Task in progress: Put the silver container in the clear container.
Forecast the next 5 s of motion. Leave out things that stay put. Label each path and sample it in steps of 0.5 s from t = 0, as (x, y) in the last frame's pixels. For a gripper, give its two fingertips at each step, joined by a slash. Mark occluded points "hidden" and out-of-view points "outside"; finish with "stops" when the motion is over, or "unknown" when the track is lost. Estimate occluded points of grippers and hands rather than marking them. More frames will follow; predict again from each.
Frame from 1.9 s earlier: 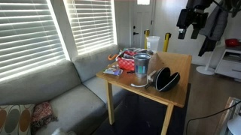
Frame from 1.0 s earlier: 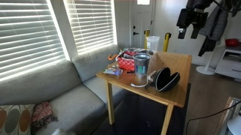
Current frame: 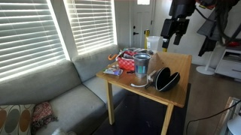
silver container with teal label: (142, 65) (142, 65) (142, 65) (142, 65) (142, 65) (145, 63) (148, 61) (154, 50) (159, 41) (160, 37) (160, 30)
gripper: (176, 44)/(165, 47) (155, 48)/(146, 53) (145, 54)/(137, 60) (143, 57)/(136, 64) (142, 61)/(139, 64) (143, 60)/(142, 61) (146, 57)/(146, 57) (154, 44)/(154, 44) (160, 33)/(159, 33) (160, 32)/(160, 32) (159, 25)/(158, 25)

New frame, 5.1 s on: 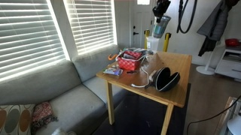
silver container with teal label: (160, 27) (159, 24) (158, 24) (156, 29) (155, 33) (154, 38) (154, 41) (154, 42) stops
gripper: (159, 22)/(159, 22) (158, 19)/(157, 19) (157, 19)/(156, 19) (154, 24)/(154, 24) (154, 29)/(153, 29) (153, 33)/(153, 33) (153, 38)/(152, 38) (154, 36)/(150, 37) (157, 28)/(148, 30) (164, 24)/(157, 27) (171, 23)/(168, 27)

